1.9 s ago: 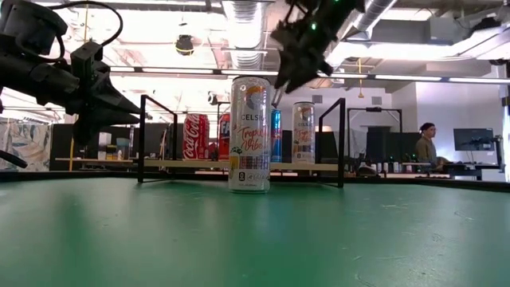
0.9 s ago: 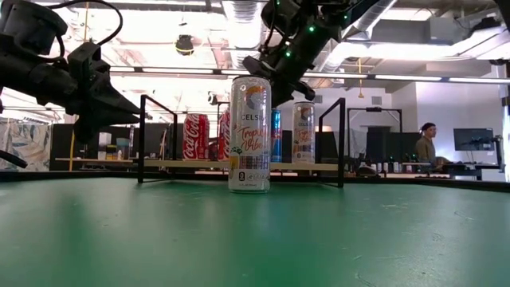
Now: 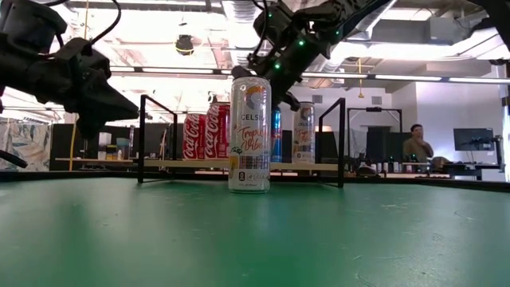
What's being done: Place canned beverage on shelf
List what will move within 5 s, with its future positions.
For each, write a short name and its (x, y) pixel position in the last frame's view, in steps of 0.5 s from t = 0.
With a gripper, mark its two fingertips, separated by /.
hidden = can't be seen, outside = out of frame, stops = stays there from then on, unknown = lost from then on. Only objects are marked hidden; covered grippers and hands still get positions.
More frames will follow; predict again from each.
red Coca-Cola can: (222, 131) (221, 131) (221, 131) (221, 131) (221, 131) (221, 131) (218, 131) (206, 130) (190, 132) (184, 132) (186, 132)
robot's left gripper: (137, 114)/(136, 110) (137, 97)/(137, 97) (163, 76)/(163, 76) (209, 76)/(213, 74) (219, 91)/(231, 88) (220, 115)/(234, 114) (219, 118)/(232, 116) (203, 114)/(216, 113) (188, 116)/(203, 118) (180, 117)/(196, 117) (182, 118)/(203, 117)
robot's right gripper: (245, 122)/(245, 122) (238, 115)/(238, 115) (249, 98)/(250, 98) (280, 64)/(280, 64) (288, 69)/(288, 69) (285, 69)/(286, 69) (285, 69)/(286, 69) (283, 66)/(284, 67) (278, 61)/(279, 61) stops

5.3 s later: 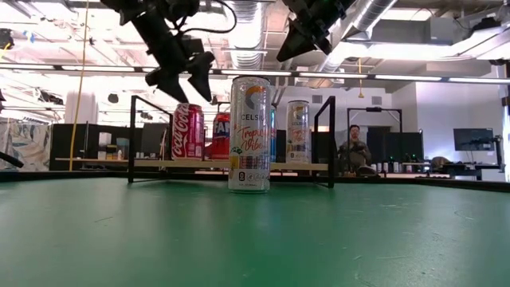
red Coca-Cola can: (187, 132) (187, 132) (187, 132) (187, 132) (187, 132) (187, 132) (187, 132) (186, 132) (168, 132) stops
robot's left gripper: (190, 103)/(210, 100) (210, 80)/(231, 73) (221, 109)/(230, 108) (230, 124)/(230, 124) (220, 128)/(220, 128) (212, 130)/(212, 130) (204, 130)/(204, 130) (203, 129)/(203, 129) (198, 130)/(198, 130) (201, 88)/(201, 88) (152, 74)/(152, 74)
robot's right gripper: (278, 60)/(279, 60) (279, 61)/(279, 61) (279, 61)/(279, 62) (279, 62)/(280, 63) (280, 63)/(280, 63) (280, 62)/(280, 63) (279, 62)/(280, 63) (279, 62)/(280, 63) (280, 62)/(280, 63) (279, 61)/(280, 62) (263, 42)/(264, 43)

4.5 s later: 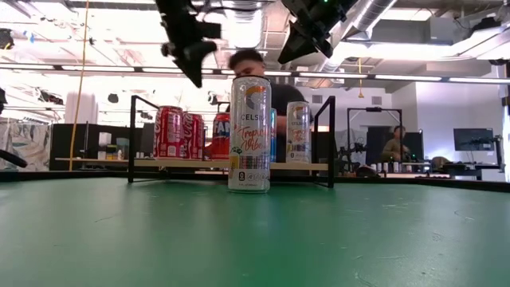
red Coca-Cola can: (168, 132) (168, 132) (168, 132) (168, 132) (170, 132) (173, 132) (176, 132) (181, 132) stops
black-framed wooden shelf: (232, 153) (232, 153) (232, 153) (232, 153) (234, 153) (237, 153) (241, 153) (247, 153) stops
robot's left gripper: (201, 88)/(201, 88) (152, 74)/(152, 74) (136, 112)/(136, 112) (148, 122)/(148, 122) (158, 126)/(158, 126) (160, 126)/(160, 126) (156, 131)/(156, 131) (161, 129)/(161, 129) (145, 111)/(145, 111) (175, 78)/(175, 78) (181, 99)/(181, 99)
robot's right gripper: (279, 61)/(280, 62) (263, 42)/(264, 43) (264, 41)/(265, 42) (264, 41)/(265, 42) (264, 41)/(264, 41) (264, 41)/(264, 41) (264, 41)/(264, 41) (264, 41)/(264, 41) (265, 43)/(265, 43) (266, 48)/(266, 48) (245, 37)/(245, 37)

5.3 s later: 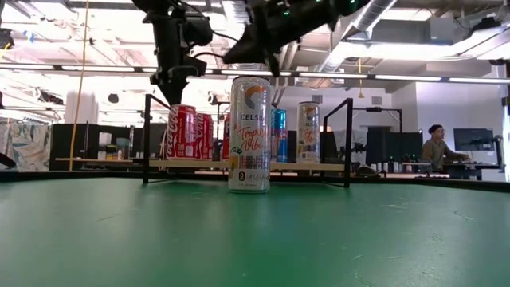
red Coca-Cola can: (182, 132) (182, 132) (183, 132) (185, 132) (189, 132) (192, 132) stops
robot's left gripper: (178, 111)/(178, 111) (174, 114)/(174, 114) (167, 114)/(167, 114) (172, 114)/(172, 114) (176, 115)/(176, 115) (179, 114)/(179, 114) (179, 76)/(179, 76) outside (147, 12)/(147, 12) outside outside
robot's right gripper: (221, 59)/(221, 59) (191, 88)/(191, 88) (181, 100)/(181, 100) (192, 110)/(192, 110) (199, 115)/(199, 115) (211, 104)/(211, 104) (271, 40)/(271, 40) outside outside (399, 10)/(398, 12) (390, 16)/(390, 18)

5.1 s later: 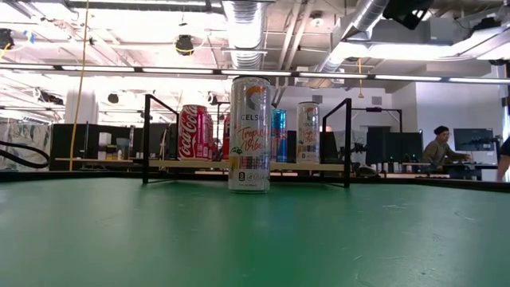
orange Fanta can: hidden hidden hidden hidden (41, 62) (145, 76) (226, 103) (234, 129) (238, 131) stops
robot's left gripper: outside outside outside outside (10, 77)/outside (194, 60)/(170, 49) (239, 104)/(224, 102) (239, 124)/(223, 124) (247, 121)/(229, 123) (261, 80)/(255, 81) (203, 24)/(203, 12)
robot's right gripper: (388, 16)/(388, 18) (383, 18)/(383, 20) (380, 15)/(379, 16) (380, 14)/(379, 16) (372, 11)/(372, 13) outside outside outside outside (332, 11)/(333, 12) (280, 74)/(281, 75)

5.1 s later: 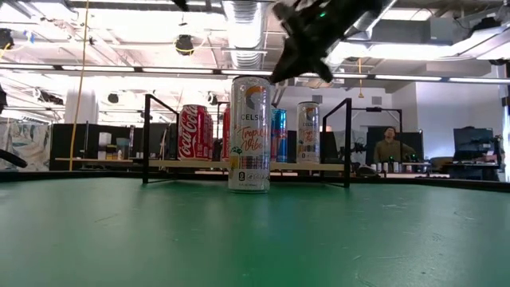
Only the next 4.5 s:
robot's left gripper: (190, 12)/outside (150, 4)/outside (136, 12)/(136, 9) stops
robot's right gripper: (271, 81)/(271, 82) (254, 121)/(255, 121) (238, 114)/(239, 114) (251, 121)/(251, 121) (236, 111)/(236, 111) (225, 77)/(226, 78) (230, 94)/(231, 95) (232, 100)/(233, 100) (238, 105)/(238, 105) (242, 108)/(242, 108)

